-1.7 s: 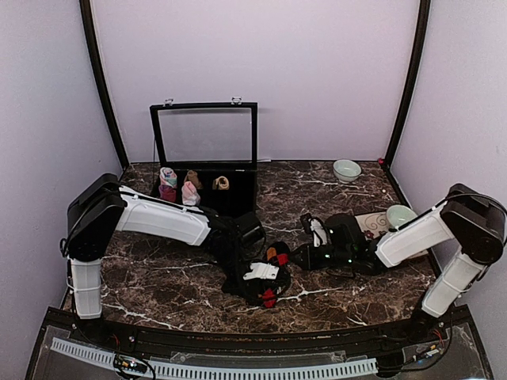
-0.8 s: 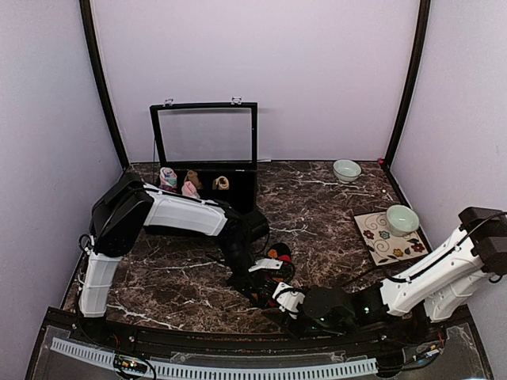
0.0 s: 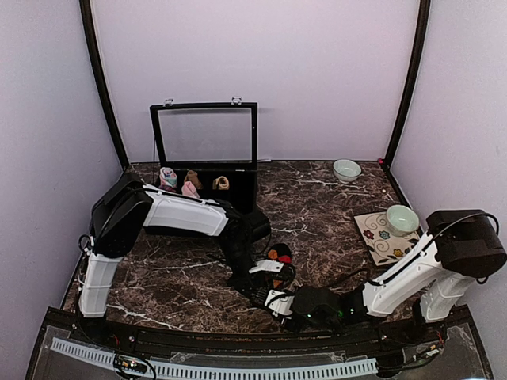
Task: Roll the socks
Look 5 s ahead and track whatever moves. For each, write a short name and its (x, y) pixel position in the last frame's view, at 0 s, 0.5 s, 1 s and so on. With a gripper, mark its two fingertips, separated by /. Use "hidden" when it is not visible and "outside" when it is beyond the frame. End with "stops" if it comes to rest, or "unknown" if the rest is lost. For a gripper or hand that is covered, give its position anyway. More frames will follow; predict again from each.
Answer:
left gripper: (253, 304)/(260, 301) (250, 304)/(257, 300) (229, 302)/(239, 302) (224, 309)/(233, 308) (238, 315)/(250, 310) (247, 311)/(261, 305) (251, 309)/(265, 304) (254, 307)/(265, 303) (258, 305)/(266, 301) (265, 301)/(270, 298) (263, 302)/(268, 299)
right gripper: (256, 301)/(258, 310) (258, 300)/(259, 308) (261, 302)/(262, 307) (266, 303)/(267, 307) (267, 301)/(268, 305) (265, 299)/(265, 303) (265, 299)/(265, 303) (265, 298)/(266, 303) (272, 299)/(273, 304) (285, 299)/(285, 307) (268, 302)/(272, 311)

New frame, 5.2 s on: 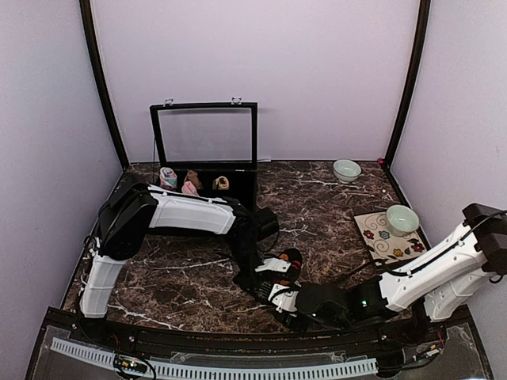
left gripper: (262, 302)/(268, 299) (261, 302)/(267, 299) (260, 303)/(266, 299) (237, 308)/(245, 310) (214, 278)/(229, 276) (225, 311)/(243, 306) (244, 307)/(261, 301) (248, 309)/(265, 302) (251, 306)/(266, 300) (254, 299)/(268, 294) (258, 299)/(269, 294)
right gripper: (262, 303)/(267, 313) (261, 302)/(266, 312) (261, 301)/(266, 310) (266, 299)/(267, 304) (268, 298)/(269, 303) stops

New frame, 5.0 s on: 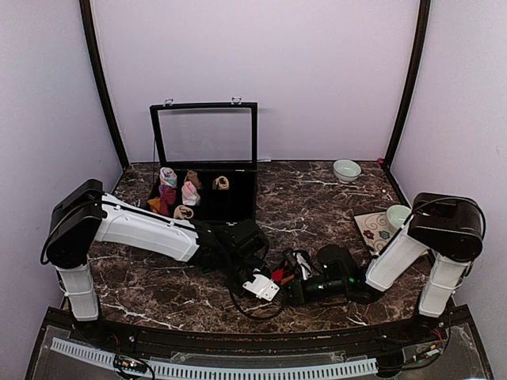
black, red and orange argyle socks: (284, 276) (286, 275) (289, 274) (277, 272) (273, 271) (273, 271) (274, 273) (275, 276) stops
left gripper: (257, 299)/(269, 294) (261, 298)/(270, 294) (265, 297)/(272, 294) (257, 297)/(263, 294) (257, 296)/(263, 293) (257, 295)/(263, 292) (255, 296)/(262, 293) (255, 299)/(261, 296) (254, 301)/(260, 298) stops
right gripper: (269, 295)/(270, 300) (289, 285)/(290, 289) (309, 274)/(309, 279) (287, 254)/(288, 259) (287, 249)/(288, 254) (297, 277)/(298, 283) (312, 282)/(314, 288) (296, 294)/(297, 300) (270, 304)/(272, 311) (259, 300)/(262, 308) (259, 298)/(262, 306)

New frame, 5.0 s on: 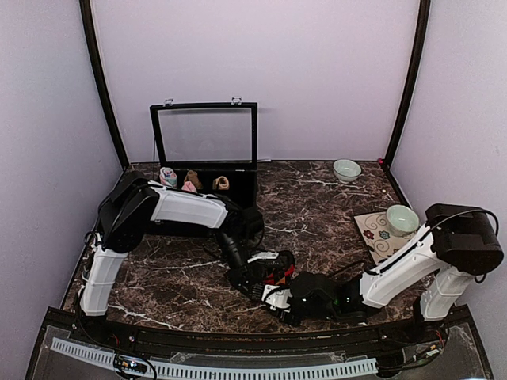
black, red and orange argyle socks: (275, 278) (273, 279) (282, 282) (289, 282) (293, 281) (296, 281) (296, 281) (297, 281) (298, 282) (295, 281) (275, 275)
left gripper: (253, 301)/(259, 298) (228, 303)/(235, 304) (202, 268)/(217, 265) (223, 295)/(239, 289) (250, 312)/(265, 304) (261, 310)/(276, 303) (269, 307)/(280, 301) (273, 306)/(281, 301) (274, 306)/(281, 301) (272, 306)/(278, 302) (260, 305)/(267, 301)
right gripper: (259, 298)/(262, 306) (261, 298)/(263, 303) (271, 298)/(272, 303) (277, 297)/(277, 301) (280, 297)/(281, 301) (281, 297)/(282, 301) (281, 297)/(282, 301) (288, 290)/(289, 295) (300, 280)/(301, 285) (304, 269)/(306, 274) (274, 257)/(276, 262)

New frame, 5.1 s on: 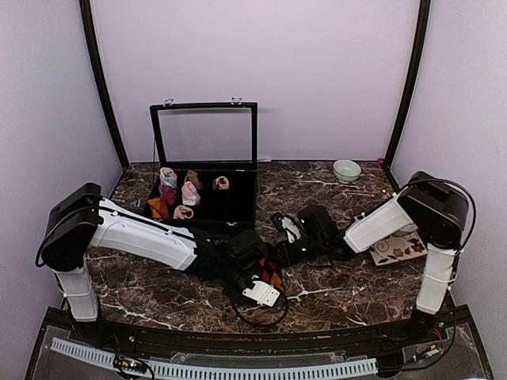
black, red and orange argyle socks: (271, 273) (274, 273) (276, 276) (278, 279) (280, 284) (280, 285) (280, 285) (279, 287) (279, 288) stops
left gripper: (258, 304)/(265, 300) (258, 297)/(265, 294) (259, 298)/(266, 294) (260, 301)/(267, 297) (261, 304)/(268, 301) (261, 306)/(268, 302) (259, 306)/(266, 302) (246, 302)/(254, 301) (251, 294)/(259, 293) (272, 281)/(283, 279) (279, 279)/(289, 276)
right gripper: (267, 254)/(269, 259) (279, 259)/(281, 264) (288, 269)/(289, 275) (293, 287)/(295, 292) (293, 304)/(294, 310) (275, 307)/(279, 316) (264, 304)/(270, 313) (268, 305)/(270, 311) stops

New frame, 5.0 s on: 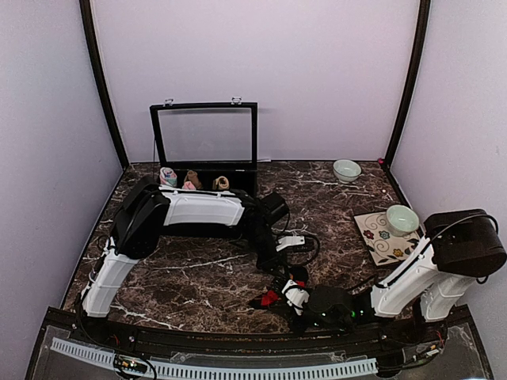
black, red and orange argyle socks: (281, 291) (281, 291) (271, 287) (268, 288) (265, 291) (265, 291) (266, 294) (267, 294) (269, 294) (271, 292) (273, 291)
left gripper: (279, 279)/(289, 276) (281, 279)/(288, 277) (263, 274)/(271, 272) (251, 267)/(262, 266) (220, 237)/(235, 235) (181, 238)/(201, 231) (226, 318)/(242, 311) (236, 316)/(253, 310) (246, 314)/(263, 309) (252, 314)/(267, 308) (258, 314)/(271, 308)
right gripper: (270, 305)/(271, 310) (269, 305)/(270, 310) (267, 305)/(267, 309) (263, 304)/(264, 309) (258, 307)/(259, 311) (258, 308)/(259, 312) (260, 306)/(261, 310) (262, 305)/(262, 309) (263, 303)/(264, 308) (266, 298)/(267, 303) (270, 293)/(271, 298)

